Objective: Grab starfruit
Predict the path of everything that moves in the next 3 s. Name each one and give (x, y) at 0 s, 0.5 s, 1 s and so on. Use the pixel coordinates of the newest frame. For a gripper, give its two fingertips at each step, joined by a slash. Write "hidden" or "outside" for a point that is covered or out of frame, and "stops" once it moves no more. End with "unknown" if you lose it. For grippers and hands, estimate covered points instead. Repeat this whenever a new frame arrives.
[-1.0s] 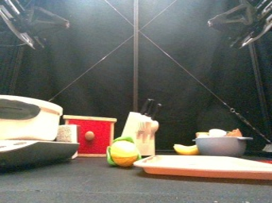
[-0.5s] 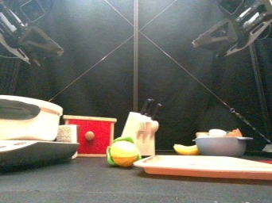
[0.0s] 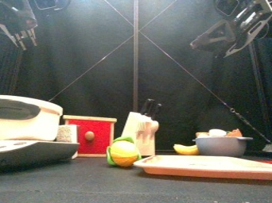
robot's left gripper: (43, 33)/(34, 15) (22, 34)/outside outside/(3, 25) outside outside outside outside
robot's right gripper: (198, 42)/(197, 43) (200, 44)/(200, 45) (202, 43)/(202, 44) (202, 43)/(202, 43) (208, 38)/(208, 38) (210, 37)/(210, 37) (209, 42)/(209, 42)

